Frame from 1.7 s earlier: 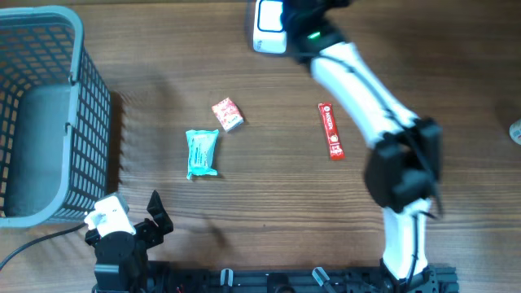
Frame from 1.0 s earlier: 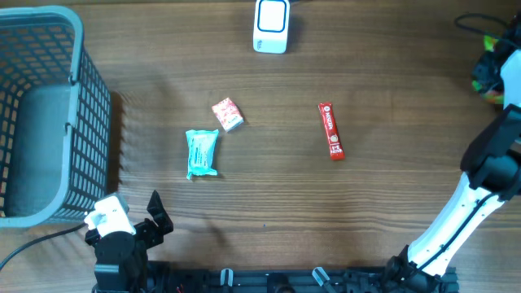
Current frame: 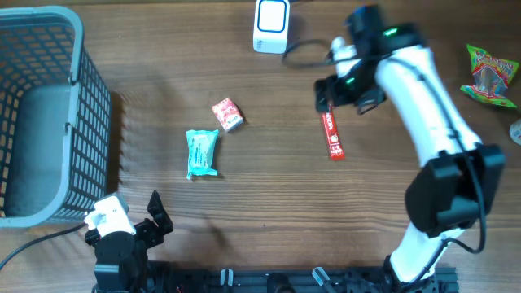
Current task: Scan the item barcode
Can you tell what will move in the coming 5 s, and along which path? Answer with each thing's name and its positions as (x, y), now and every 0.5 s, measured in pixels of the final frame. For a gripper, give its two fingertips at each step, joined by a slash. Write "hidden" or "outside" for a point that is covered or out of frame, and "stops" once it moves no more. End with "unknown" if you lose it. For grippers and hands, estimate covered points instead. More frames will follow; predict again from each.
red coffee stick sachet: (331, 131) (331, 131) (331, 131) (322, 145) (277, 143) (261, 124) (249, 119) (278, 121) (276, 65) (272, 20) (290, 9)
robot's right gripper: (318, 110)/(355, 103) (318, 130)/(346, 122) (319, 127)/(334, 123) (315, 143)/(315, 143) (276, 141)/(276, 141) (256, 118)/(256, 119) (240, 110)/(240, 110) (284, 122)/(284, 122) (274, 58)/(274, 58) outside outside

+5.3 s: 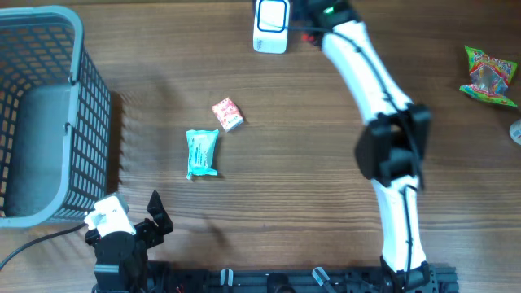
red coffee stick sachet: (308, 18) (372, 65) (435, 112) (474, 140) stops
small pink packet: (228, 115) (228, 115) (228, 115) (228, 115) (228, 115) (228, 115) (228, 116) (228, 119) (228, 122) (231, 131) (233, 135)
robot's right gripper: outside (491, 49)/(491, 49) (482, 118)/(493, 126) (417, 54)/(453, 78) (249, 77)/(287, 89) (212, 92)/(244, 114) (216, 96)/(242, 123) (221, 94)/(244, 121) (229, 104)/(244, 120) (265, 117)/(280, 127) (235, 91)/(235, 91)

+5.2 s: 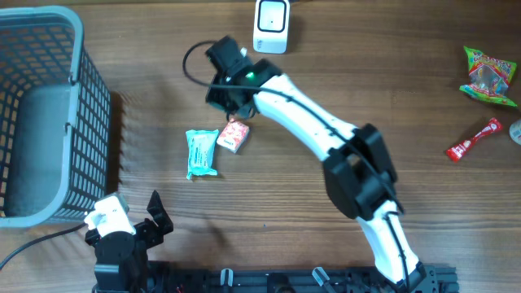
small pink packet: (233, 135) (239, 142) (265, 153) (272, 150) (275, 149) (275, 149) (275, 150) (275, 157) (275, 164) (275, 132) (274, 43)
robot's right gripper: (218, 103)/(219, 103) (226, 131)/(227, 131) (260, 160)/(261, 160) (252, 147)/(290, 156) (255, 131)/(288, 147) (260, 138)/(292, 152) (270, 135)/(291, 141) (271, 149)/(289, 153) (269, 166)/(286, 171) (261, 130)/(275, 134) (269, 25)/(280, 27)

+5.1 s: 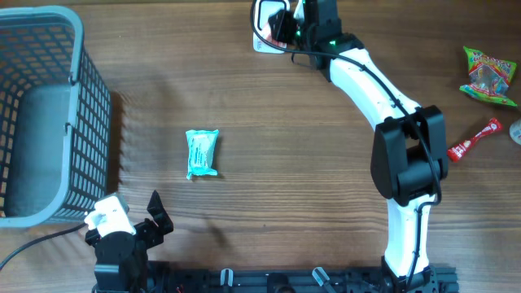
small pink packet: (274, 31) hidden (279, 13) (301, 53) (302, 53) (301, 52) (311, 54) (373, 54) (435, 87) (450, 117) (452, 115)
robot's right gripper: (270, 15)/(281, 18) outside outside outside (311, 33)/(348, 22) (288, 53)/(317, 38) (301, 63)/(313, 56) (374, 52)/(387, 49) (432, 104)/(449, 108) (404, 74)/(434, 96) (236, 130)/(265, 134)

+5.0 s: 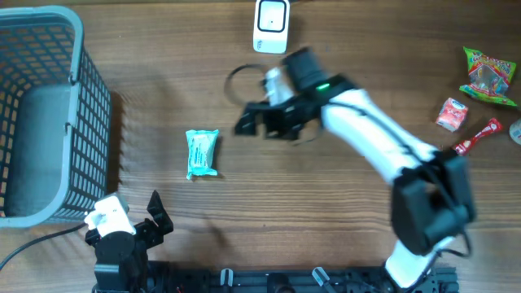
teal wipes packet: (202, 153) (202, 153) (202, 153) (218, 160) (249, 173) (248, 170) (247, 149) (270, 157) (294, 166) (283, 123) (264, 67)
robot's right gripper: (229, 135)/(258, 138) (198, 156)/(228, 163) (193, 156)/(214, 162) (227, 156)/(229, 157) (255, 174)/(256, 176) (250, 173)/(251, 175) (250, 142)/(251, 144) (294, 160)/(294, 160) (299, 165)/(299, 166) (285, 153)/(286, 155) (255, 77)/(256, 78)

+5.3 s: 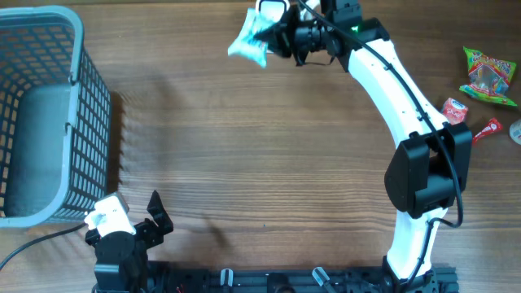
teal wipes packet: (253, 37) (255, 27) (263, 34) (386, 53) (479, 150) (501, 187) stops
robot's right gripper: (256, 37)/(257, 38) (260, 24)/(260, 26) (269, 31)/(269, 32) (400, 48)/(400, 50) (486, 148)/(486, 151) (483, 103)/(498, 143) (477, 53)/(509, 90) (482, 124)/outside (447, 169)/(519, 150) (399, 161)/(461, 142) (380, 151)/(438, 136)

